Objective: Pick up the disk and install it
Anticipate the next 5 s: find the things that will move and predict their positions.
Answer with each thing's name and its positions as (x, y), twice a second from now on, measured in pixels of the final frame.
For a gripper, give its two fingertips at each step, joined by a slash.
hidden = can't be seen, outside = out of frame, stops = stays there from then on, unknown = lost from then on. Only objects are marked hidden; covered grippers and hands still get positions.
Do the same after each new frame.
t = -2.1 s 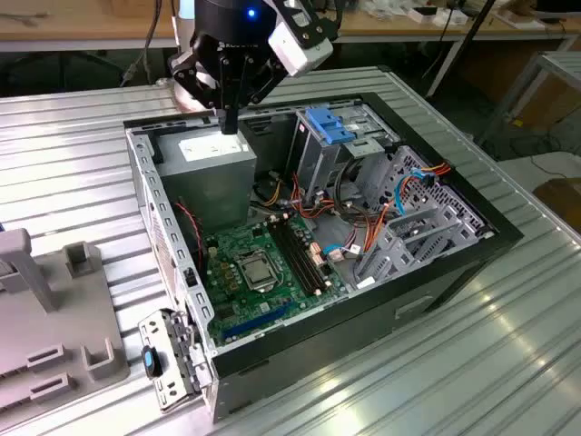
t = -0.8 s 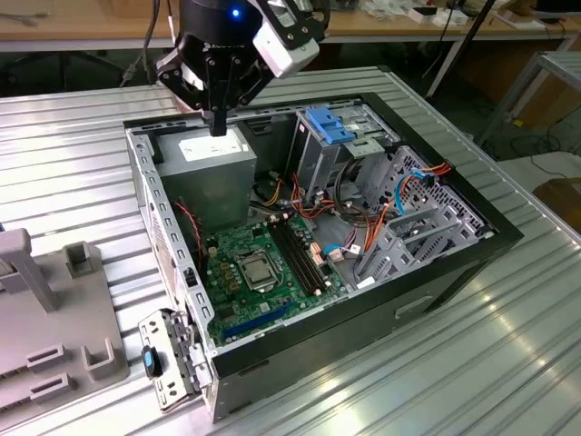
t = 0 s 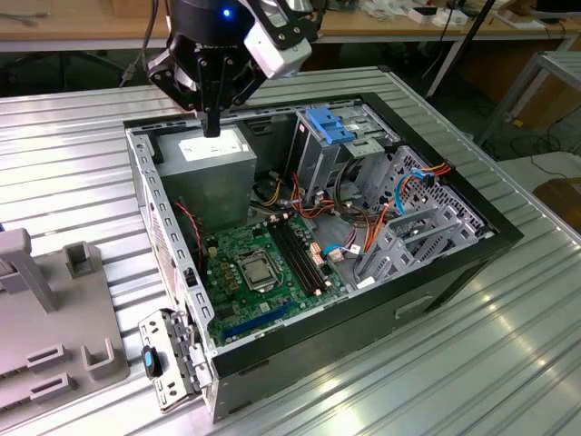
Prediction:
gripper: (213, 134)/(213, 134) (210, 135)/(209, 135) (206, 135)/(206, 135) (201, 136)/(200, 136) (195, 137)/(195, 137) (189, 138)/(189, 138) (184, 139)/(183, 139) (178, 140)/(178, 140) (172, 141)/(172, 141) (165, 142)/(165, 142) (159, 143)/(158, 143)

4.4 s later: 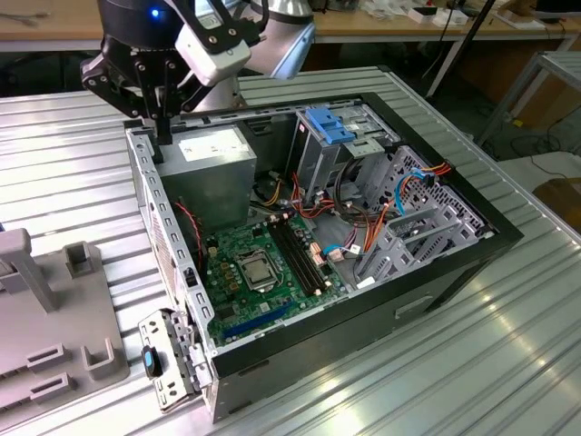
gripper: (167, 142)/(166, 142) (160, 143)/(160, 143) (150, 144)/(150, 145) (139, 146)/(139, 146) (125, 149)/(125, 149) (117, 150)/(116, 150) (108, 152)/(107, 152) (96, 154)/(96, 154) (86, 155)/(85, 155) (76, 157)/(76, 157) (66, 159)/(66, 159)

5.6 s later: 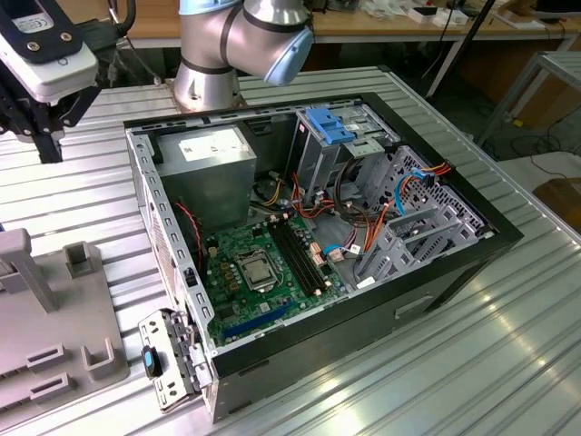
gripper: (54, 161)/(54, 161) (41, 163)/(40, 163) (30, 165)/(29, 165) (12, 168)/(11, 168) outside outside outside outside outside outside outside

